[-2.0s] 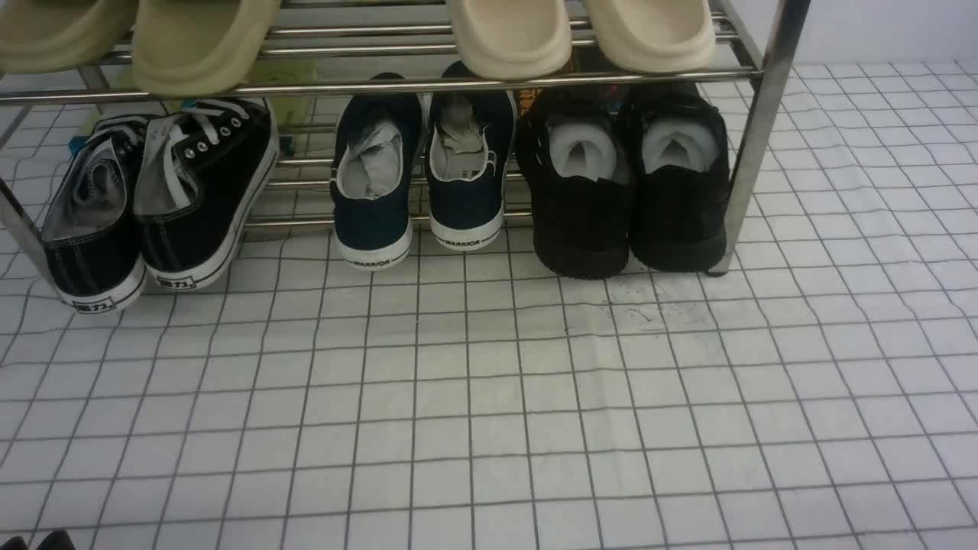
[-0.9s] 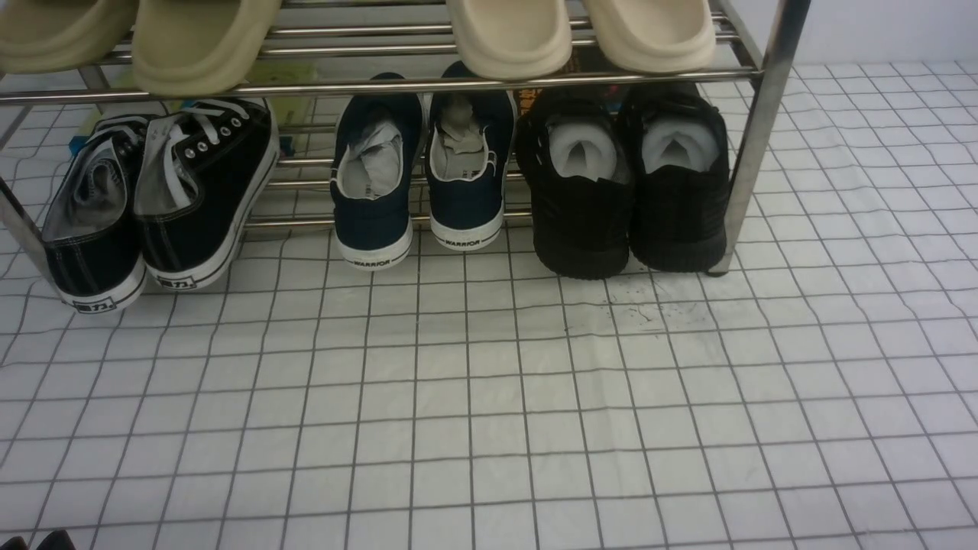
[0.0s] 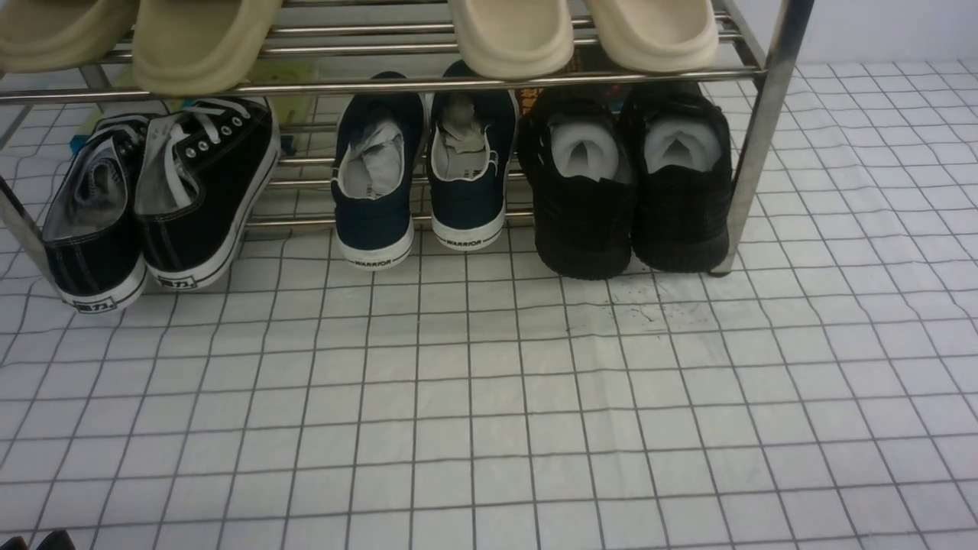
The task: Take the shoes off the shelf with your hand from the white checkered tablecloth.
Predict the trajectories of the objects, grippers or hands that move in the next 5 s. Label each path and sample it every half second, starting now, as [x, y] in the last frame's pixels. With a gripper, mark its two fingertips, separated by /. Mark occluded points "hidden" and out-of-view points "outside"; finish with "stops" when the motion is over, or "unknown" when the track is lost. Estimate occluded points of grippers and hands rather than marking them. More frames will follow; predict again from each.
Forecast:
black knit sneaker: [576, 180] [576, 180] [576, 180] [576, 180] [571, 188] [546, 227] [577, 323] [587, 396] [582, 414] stops
black knit sneaker: [675, 174] [675, 174] [675, 174] [675, 174] [675, 174] [675, 174] [675, 174] [675, 174] [675, 174] [676, 181] [677, 218]
robot's right gripper: outside outside [634, 226]/[644, 222] [519, 182]/[565, 159] [531, 219]/[575, 193] [530, 193]/[532, 192] [575, 331]/[578, 329] [568, 419]/[582, 410] [656, 187]/[658, 186] [627, 185]/[680, 162] [667, 225]/[669, 224]

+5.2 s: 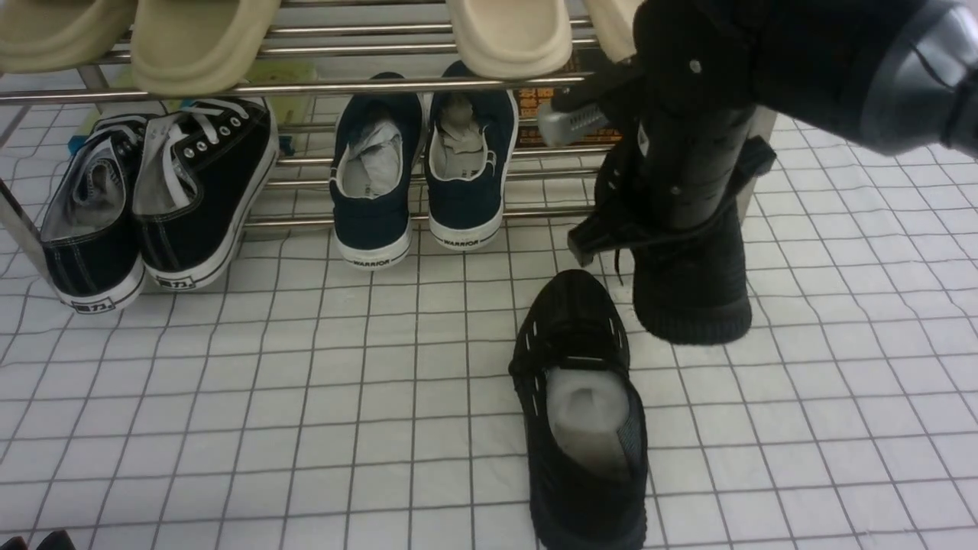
black knit sneaker: [677, 232] [714, 338] [715, 385] [714, 399] stops
robot's right gripper: [656, 258]/[658, 257] [701, 381]/[703, 380] [695, 434]/[701, 431] [676, 346]/[706, 331] [963, 312]/[963, 312] [918, 387]/[919, 386] [917, 392]/[920, 390] outside outside outside outside

